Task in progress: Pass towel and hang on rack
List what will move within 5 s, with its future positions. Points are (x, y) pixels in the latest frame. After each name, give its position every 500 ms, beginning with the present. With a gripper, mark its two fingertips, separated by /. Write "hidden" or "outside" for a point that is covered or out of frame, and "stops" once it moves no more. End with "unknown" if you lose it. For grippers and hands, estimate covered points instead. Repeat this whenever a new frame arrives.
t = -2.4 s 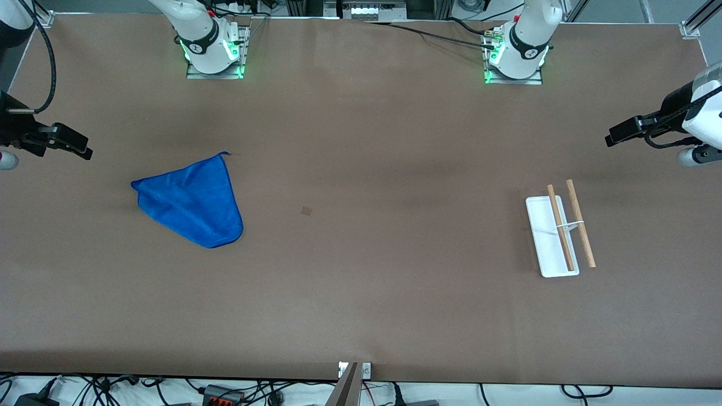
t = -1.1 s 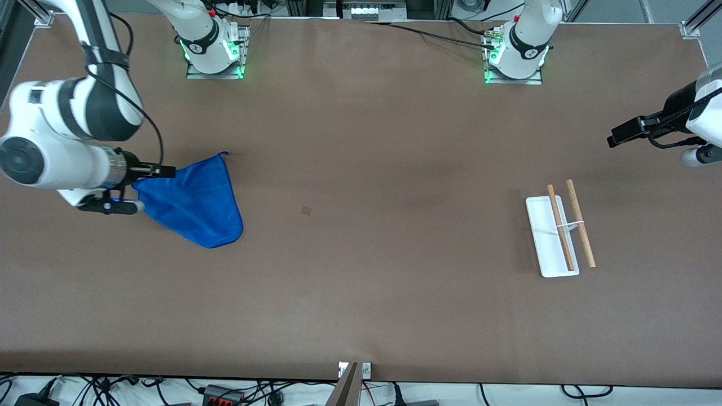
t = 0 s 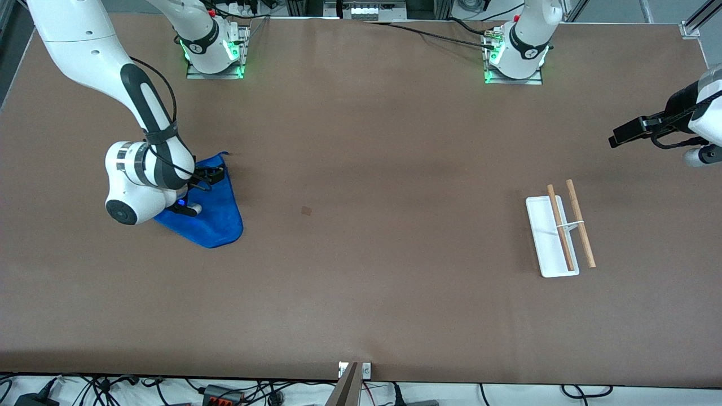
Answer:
blue towel: (194, 201) (194, 201) (194, 201) (198, 202) (204, 205) (209, 207) (264, 193) (340, 173) (393, 156) (437, 140) (440, 139)
robot's left gripper: (612, 143)/(652, 135) (612, 143)/(652, 135) (613, 143)/(653, 135) (616, 143)/(656, 135) (616, 143)/(656, 135) (616, 143)/(656, 135) (615, 145)/(654, 136) (606, 153)/(643, 146) (597, 153)/(629, 157) (575, 166)/(600, 187) (541, 165)/(550, 202)
robot's right gripper: (194, 158)/(220, 166) (201, 153)/(226, 160) (211, 151)/(225, 156) (220, 154)/(223, 155) (221, 155)/(221, 155) (219, 157)/(219, 157) (221, 142)/(221, 142) (316, 119)/(316, 119) (398, 99)/(398, 99) (453, 81)/(453, 81) (458, 82)/(459, 82)

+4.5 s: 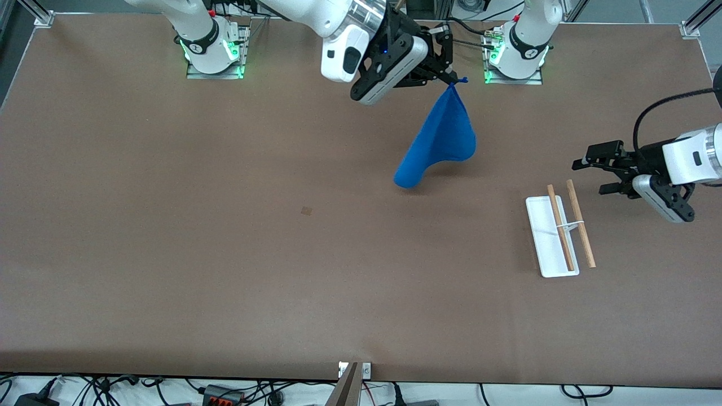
blue towel: (440, 139) (440, 139) (441, 140) (440, 140) (433, 140) (438, 139) (435, 140) (434, 162) (469, 180) (516, 194) (548, 205)
robot's left gripper: (573, 166)/(598, 189) (537, 164)/(544, 201) (491, 144)/(488, 180) (475, 127)/(469, 162) (468, 114)/(462, 151) (447, 137)/(445, 167) (441, 156)/(441, 159) (443, 160)/(443, 161) (482, 172)/(482, 173) (534, 179)/(534, 180) (583, 196)/(583, 196)
robot's right gripper: (454, 81)/(455, 81) (458, 82)/(459, 82) (458, 82)/(459, 82) (458, 82)/(459, 82) (458, 83)/(459, 83) (458, 83)/(459, 83) (458, 83)/(458, 83) (451, 92)/(457, 88) (388, 150)/(423, 131) (292, 190)/(334, 181) (191, 215)/(234, 218)

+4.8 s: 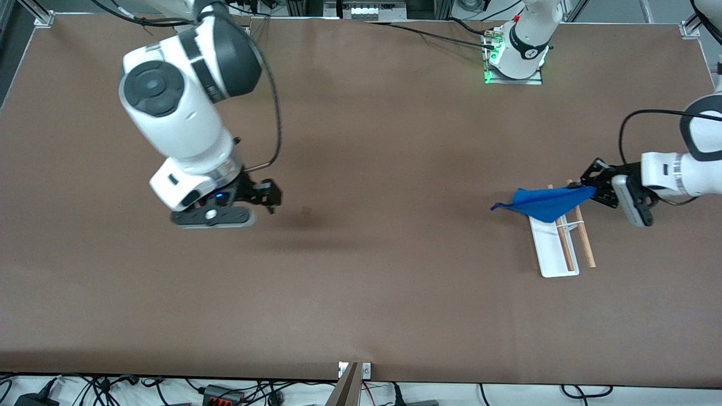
blue towel: (546, 203) (552, 208) (559, 212) stops
robot's left gripper: (569, 188)/(569, 188) (590, 209)/(591, 209) (592, 217)/(592, 218) (592, 220)/(593, 223) (596, 213)/(606, 233) (607, 206)/(619, 231) (620, 199)/(630, 225) (646, 187)/(658, 213) (653, 170)/(670, 197) (628, 161)/(655, 187) (614, 154)/(654, 167)
robot's right gripper: (224, 211)/(267, 211) (151, 215)/(194, 222) (64, 214)/(110, 219) (22, 195)/(70, 199) (30, 179)/(76, 182) (46, 160)/(90, 162) (41, 159)/(86, 161) (44, 159)/(89, 161) (45, 158)/(91, 160) (48, 153)/(93, 155) (47, 152)/(92, 154)

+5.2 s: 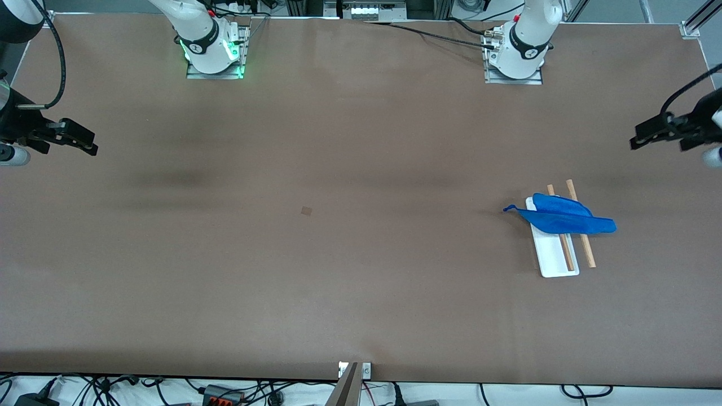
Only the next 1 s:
robot's left gripper: (632, 145)/(677, 147) (637, 130)/(683, 129) (629, 131)/(675, 131)

